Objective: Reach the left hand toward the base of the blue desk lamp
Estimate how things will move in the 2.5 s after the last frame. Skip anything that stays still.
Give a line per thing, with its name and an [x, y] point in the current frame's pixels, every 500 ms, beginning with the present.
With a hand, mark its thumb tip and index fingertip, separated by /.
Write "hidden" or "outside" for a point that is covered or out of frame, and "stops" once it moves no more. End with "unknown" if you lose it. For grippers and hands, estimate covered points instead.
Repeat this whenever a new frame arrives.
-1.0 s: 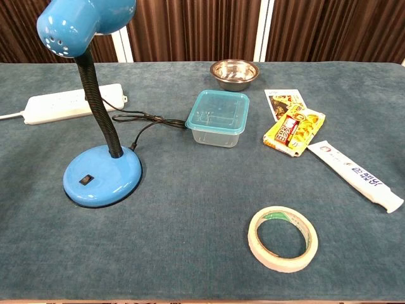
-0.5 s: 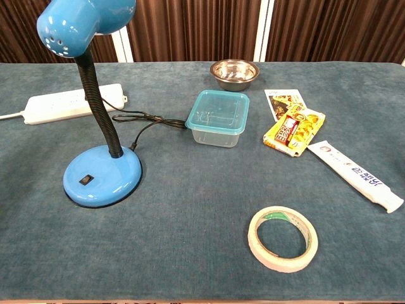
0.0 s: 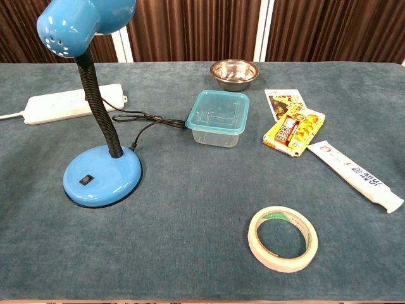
left robot hand: outside outside [8, 182]/[45, 160] [42, 193]/[77, 172] [52, 196]/[87, 177] [50, 188]/[82, 164]

